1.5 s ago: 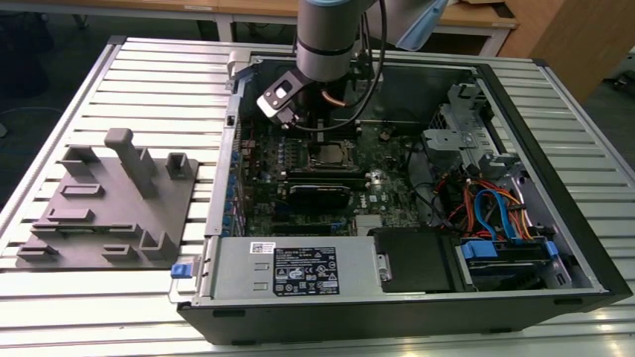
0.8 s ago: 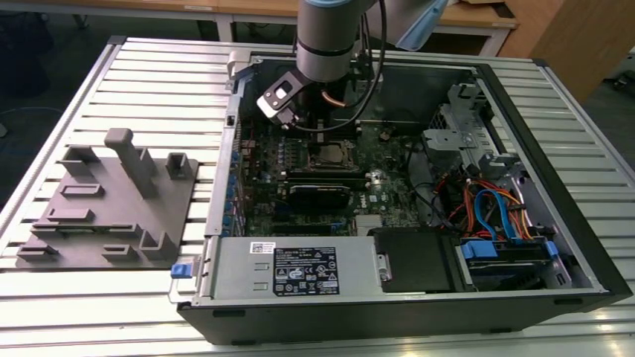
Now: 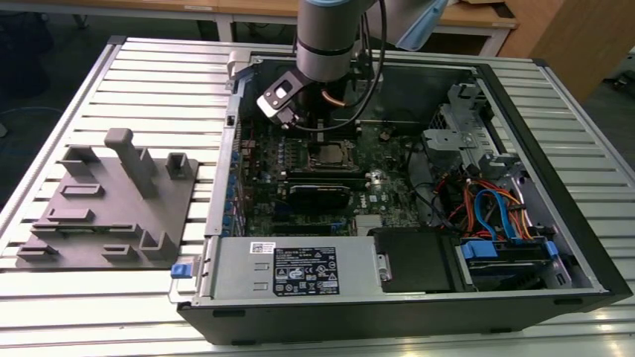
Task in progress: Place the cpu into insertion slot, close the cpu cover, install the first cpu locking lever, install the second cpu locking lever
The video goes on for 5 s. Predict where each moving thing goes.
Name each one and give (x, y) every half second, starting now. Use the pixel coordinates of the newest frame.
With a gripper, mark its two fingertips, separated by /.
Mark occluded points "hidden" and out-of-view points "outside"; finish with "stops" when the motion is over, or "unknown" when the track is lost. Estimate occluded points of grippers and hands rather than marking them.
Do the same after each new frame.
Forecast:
gripper: (313, 156)/(313, 156) (313, 155)/(313, 155) (316, 155)/(316, 155) (323, 155)/(323, 155) (329, 155)/(329, 155) stops

